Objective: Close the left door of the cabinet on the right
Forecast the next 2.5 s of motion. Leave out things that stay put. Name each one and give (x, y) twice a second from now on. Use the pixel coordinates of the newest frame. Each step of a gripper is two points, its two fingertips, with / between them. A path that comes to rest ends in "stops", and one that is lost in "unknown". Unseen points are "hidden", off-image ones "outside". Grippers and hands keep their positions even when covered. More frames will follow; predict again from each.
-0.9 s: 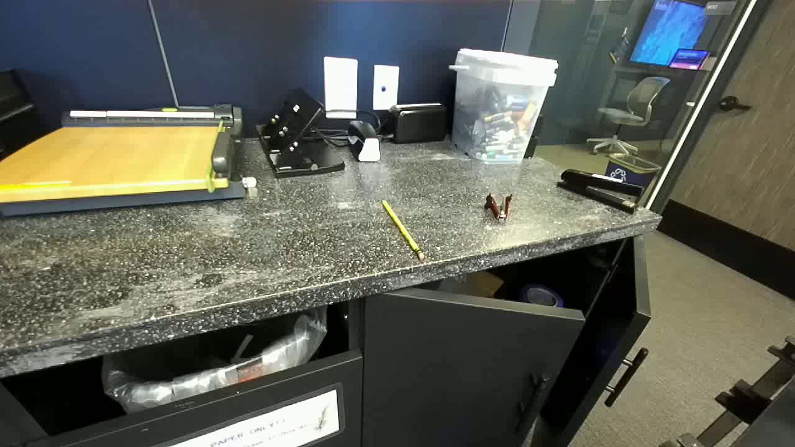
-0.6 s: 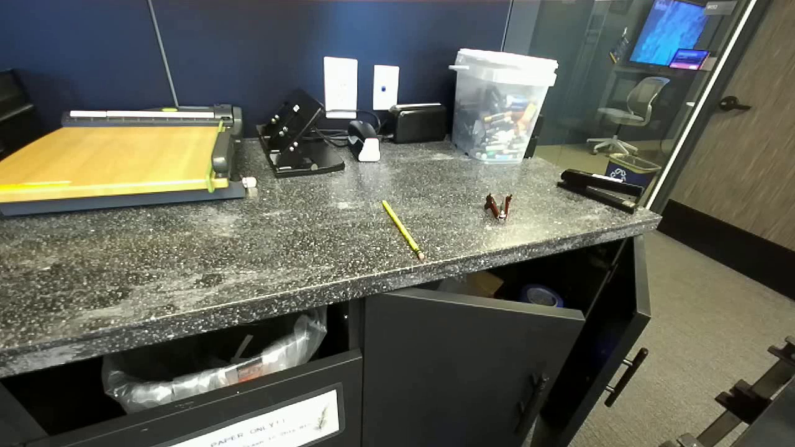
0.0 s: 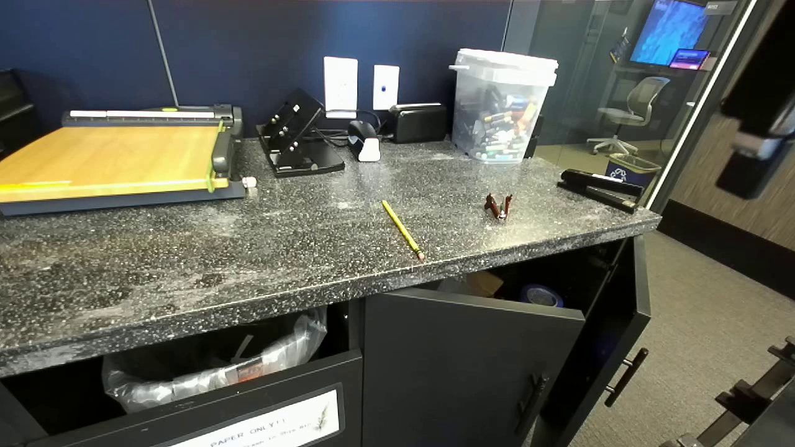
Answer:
black cabinet door: (462, 376) (462, 376) (462, 376) (461, 375) (453, 370) (439, 363)
gripper: outside/(743, 189) (698, 263)/(618, 269) (638, 329)/(568, 335) (570, 343)/(507, 341) (538, 326)/(481, 317) (521, 304)/(468, 292)

